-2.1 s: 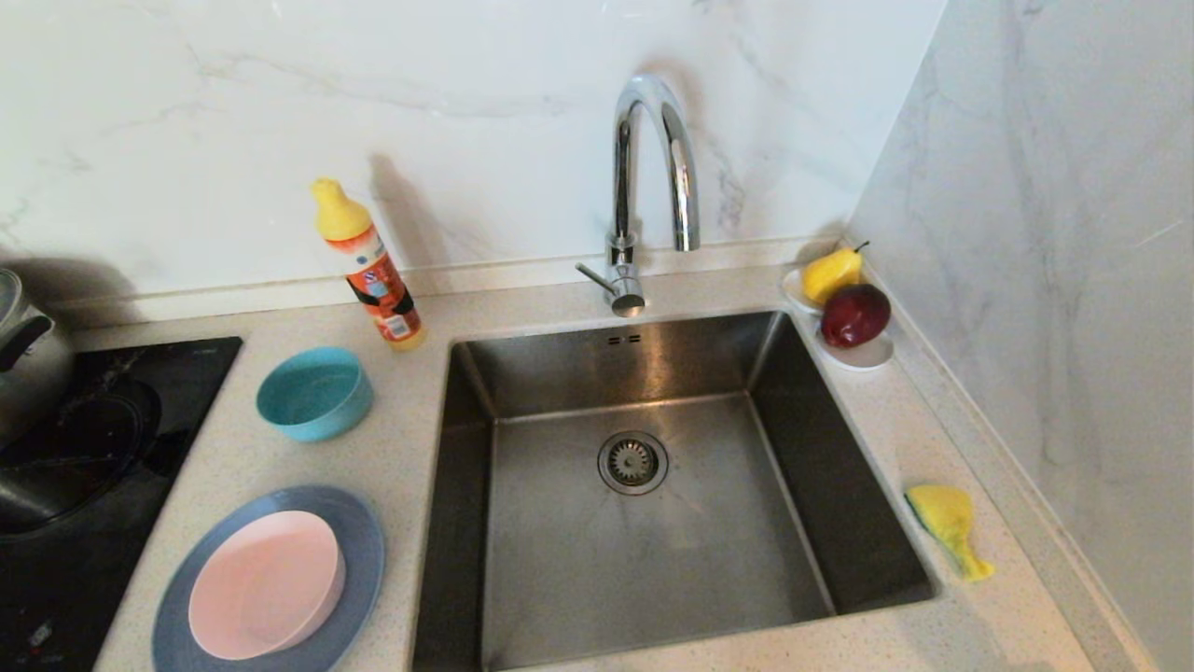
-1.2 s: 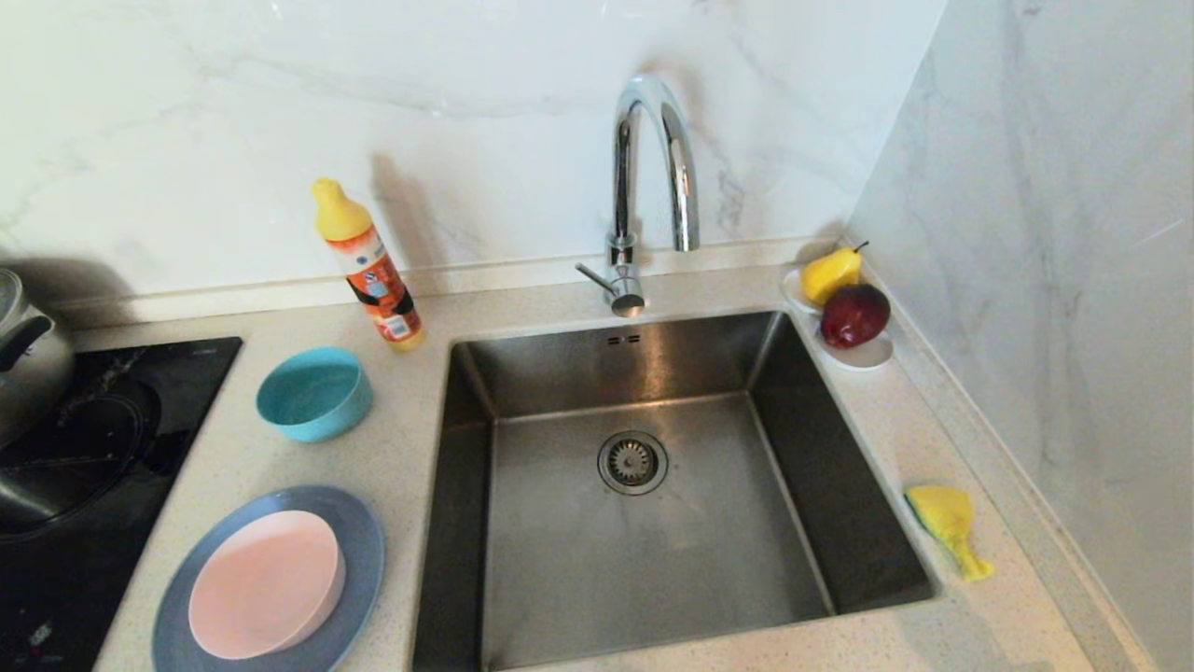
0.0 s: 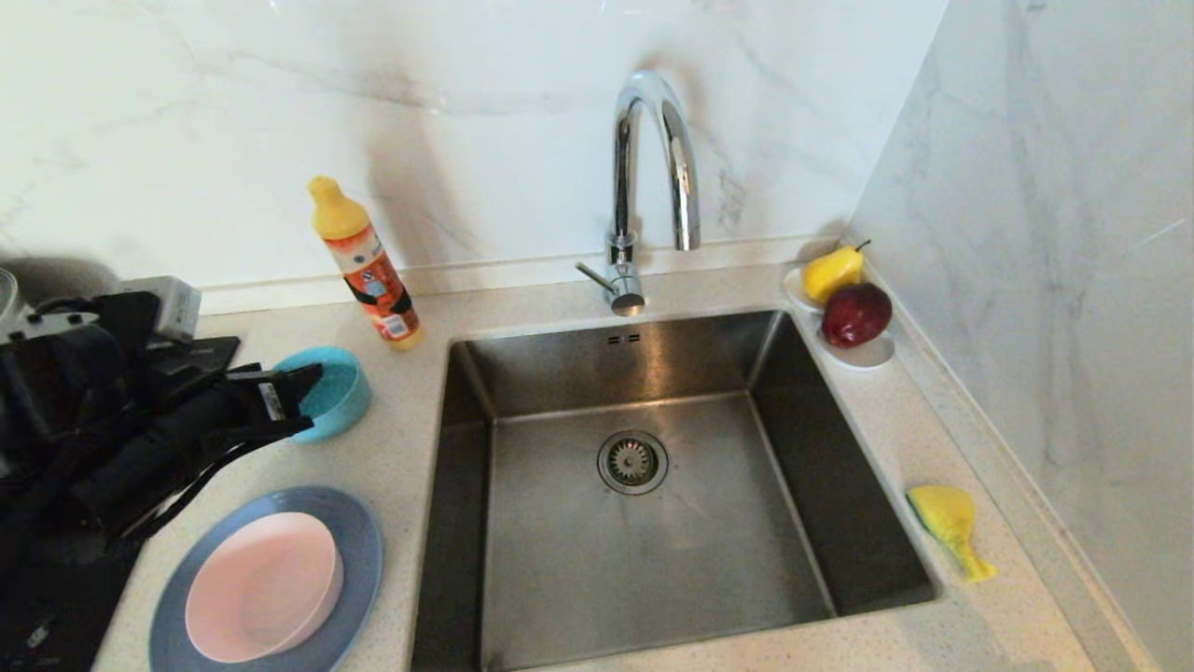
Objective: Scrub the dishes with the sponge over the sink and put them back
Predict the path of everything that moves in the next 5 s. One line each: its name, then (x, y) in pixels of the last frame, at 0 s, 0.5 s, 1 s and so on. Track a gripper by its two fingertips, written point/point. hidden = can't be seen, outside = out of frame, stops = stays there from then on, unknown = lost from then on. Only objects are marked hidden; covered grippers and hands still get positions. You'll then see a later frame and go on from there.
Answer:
orange and yellow dish soap bottle: (369, 269) (369, 269) (369, 269) (369, 269) (370, 267) (375, 257) (381, 252) (372, 238) (334, 192) (294, 125) (303, 88)
robot's left gripper: (257, 371)/(313, 367) (288, 352)/(366, 344) (317, 315)/(396, 304) (345, 298)/(421, 285) (358, 284)/(432, 270) (363, 275)/(436, 262) (377, 274)/(419, 266) (374, 271)/(410, 264) (338, 227)/(382, 217) (306, 186)/(366, 177) (330, 104)/(412, 113)

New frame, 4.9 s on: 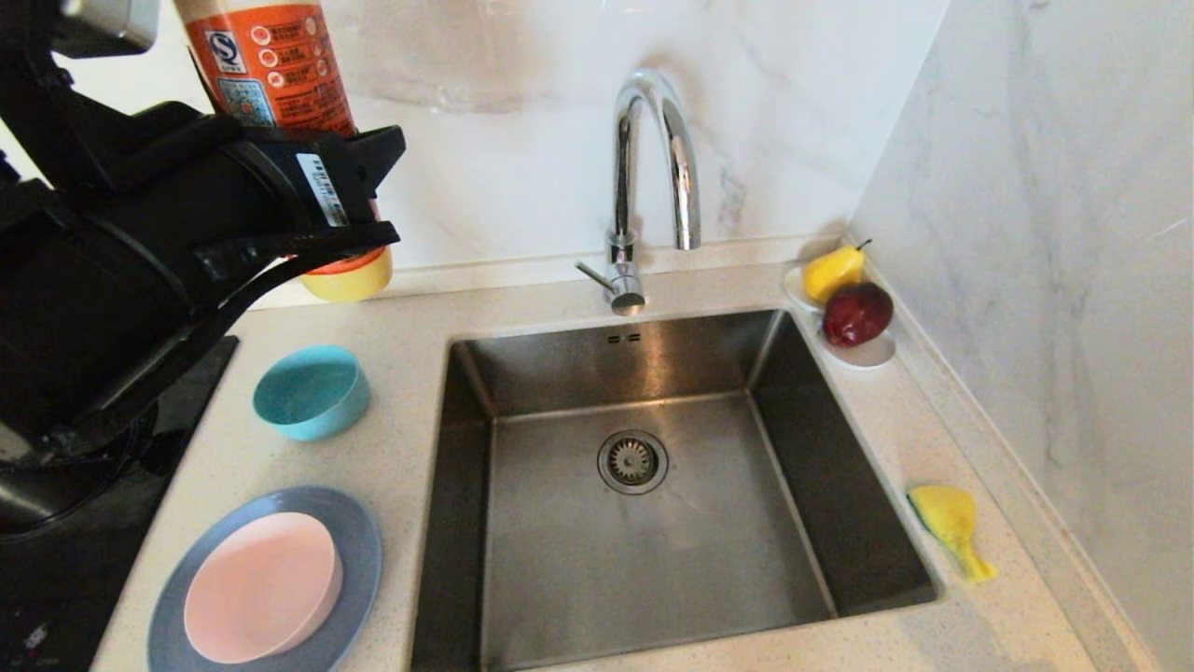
orange and yellow dish soap bottle: (284, 93) (358, 72) (489, 47) (744, 56) (942, 196) (997, 360) (981, 434) (922, 467) (896, 472) (871, 478) (846, 481)
robot's left gripper: (315, 128)/(392, 132) (398, 72)/(489, 89) (517, 41)/(618, 60) (740, 27)/(863, 49) (869, 178)/(972, 221) (880, 339)/(943, 397) (868, 404)/(905, 462) (830, 425)/(849, 478) (804, 448)/(814, 496) (797, 439)/(804, 483) (788, 436)/(791, 476)

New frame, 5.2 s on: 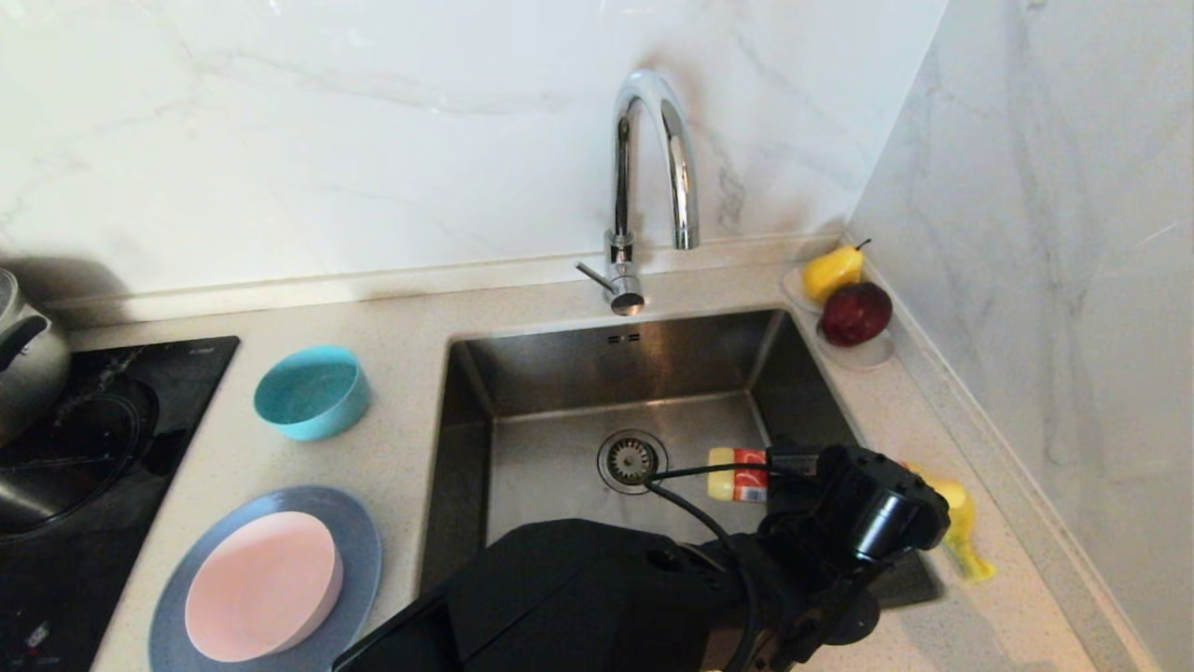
orange and yellow dish soap bottle: (836, 480) (827, 483) (828, 476) (828, 481) (828, 480) (828, 477) (841, 446) (871, 354) (896, 192) hidden hidden
robot's left gripper: (780, 436)/(781, 476) (771, 438)/(771, 477) (775, 432)/(775, 469) (776, 435)/(775, 473) (777, 433)/(776, 471) (777, 432)/(776, 469) (781, 414)/(782, 451) (793, 322)/(809, 359) (777, 185)/(813, 226) (768, 95)/(819, 141) outside/(798, 13)

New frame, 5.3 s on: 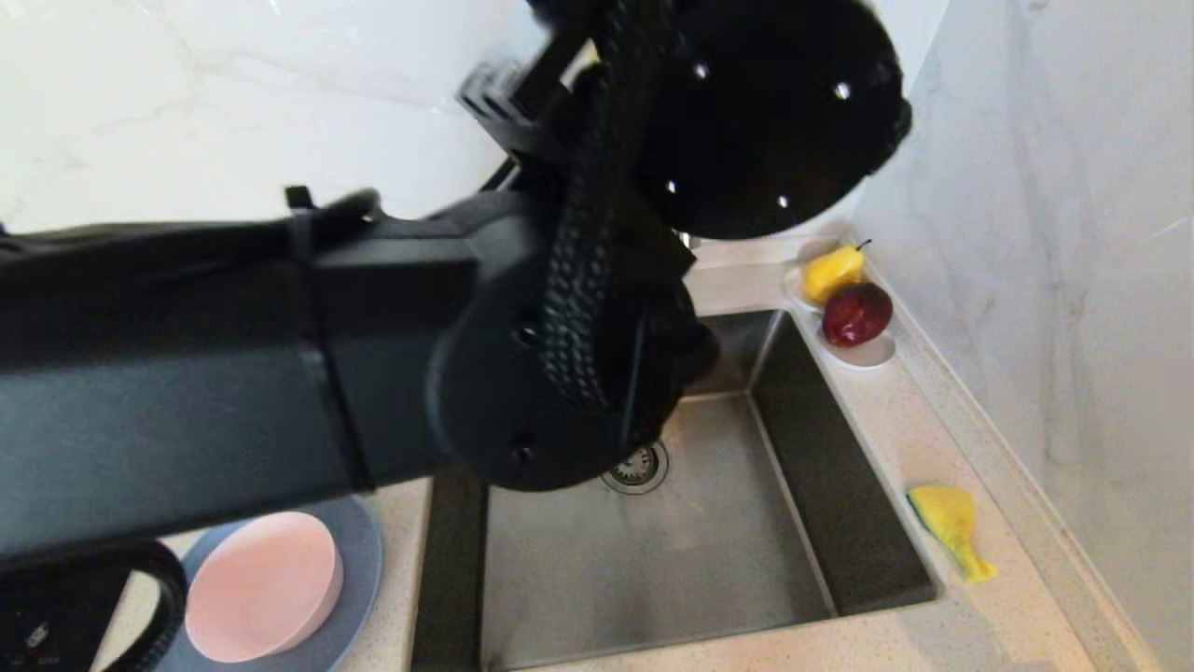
orange and yellow dish soap bottle: hidden hidden hidden hidden hidden (265, 209) (284, 217) (313, 229) (341, 241) (351, 249) (357, 257)
robot's left gripper: outside outside outside outside (189, 143)/(252, 132) (247, 233)/(299, 220) (299, 274)/(343, 261) (332, 281)/(373, 267) (337, 277)/(377, 263) stops

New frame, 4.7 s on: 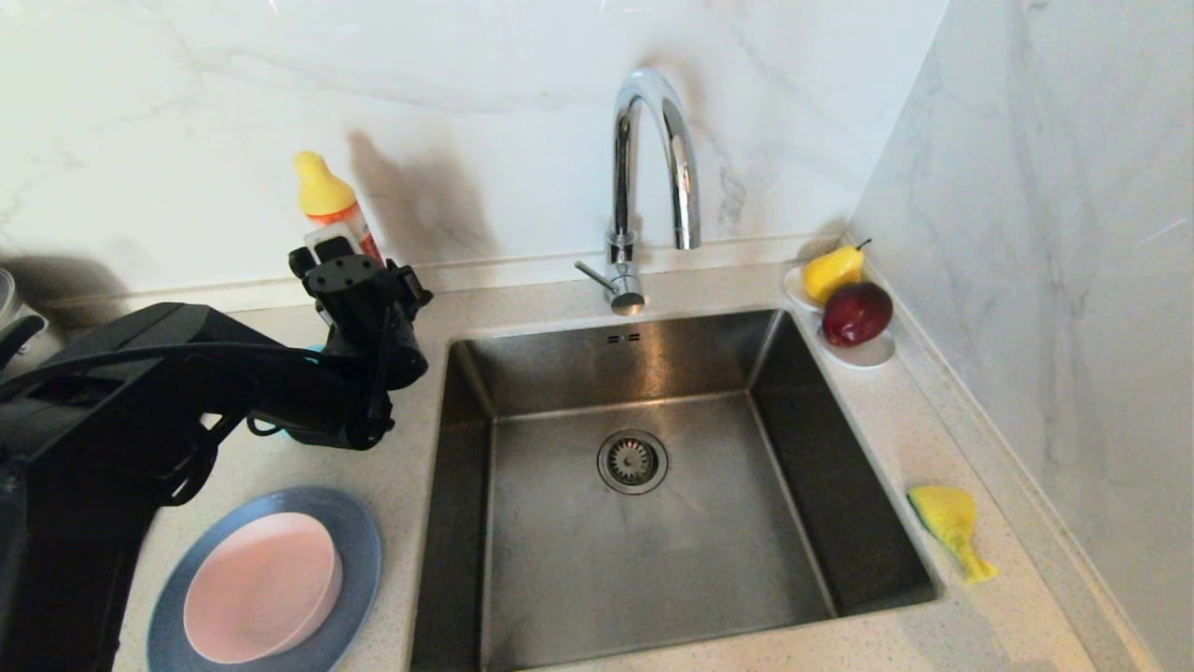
robot's left gripper: (344, 277)/(382, 262) (345, 278)/(383, 264) (336, 284)/(394, 262) (306, 251)/(380, 222) (213, 163)/(309, 122) (115, 47)/(164, 27) (226, 59)/(228, 58) (433, 151)/(434, 150) (517, 187)/(518, 187) (552, 197)/(553, 197) (566, 230)/(567, 229)

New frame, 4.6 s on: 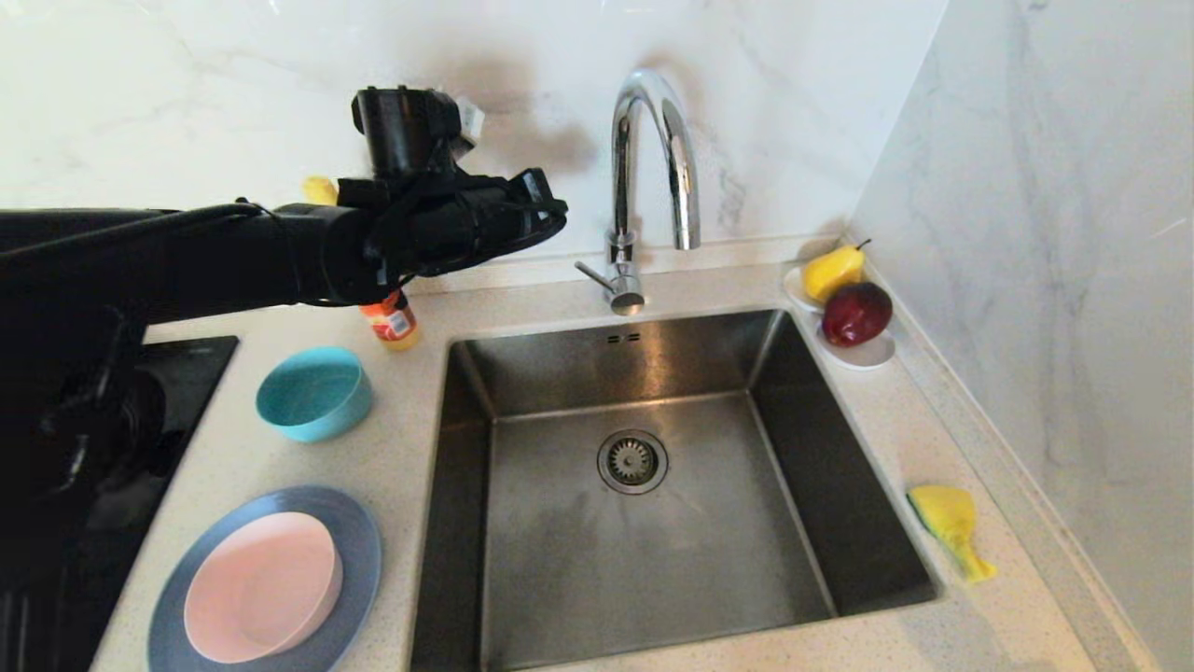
robot's left gripper: (557, 206)/(558, 205) (568, 235)/(568, 234) (574, 250)/(575, 250) (583, 256)/(584, 256) (587, 270)/(587, 270) (581, 262)/(582, 262) (501, 165)/(502, 165) (264, 109)/(266, 108) outside outside outside

